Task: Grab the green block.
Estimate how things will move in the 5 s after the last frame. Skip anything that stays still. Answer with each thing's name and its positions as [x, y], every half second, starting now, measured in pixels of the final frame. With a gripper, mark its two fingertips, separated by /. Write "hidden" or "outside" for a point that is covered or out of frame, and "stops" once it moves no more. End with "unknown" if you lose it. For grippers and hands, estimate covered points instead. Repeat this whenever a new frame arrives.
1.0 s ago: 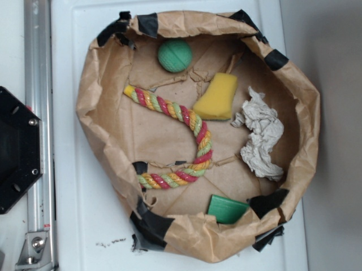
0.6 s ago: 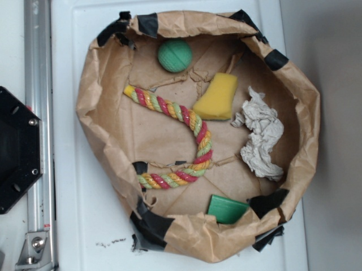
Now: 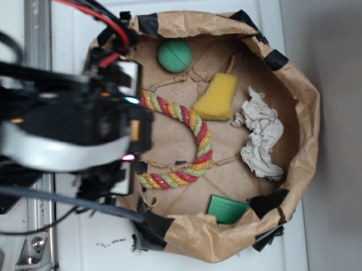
green block: [227, 211] [227, 211] [227, 211] [227, 211] [227, 211] [227, 213] [228, 215] [228, 216] hidden hidden [208, 155]
robot gripper: [132, 82]/[127, 176] [198, 91]/[171, 179] [207, 93]/[182, 177] [216, 95]/[193, 175] [225, 97]/[204, 173] [229, 133]/[209, 204] [232, 158]/[214, 224] [235, 165]/[218, 228] [236, 177]/[219, 235] [224, 184]/[212, 232] [211, 155]/[202, 179]

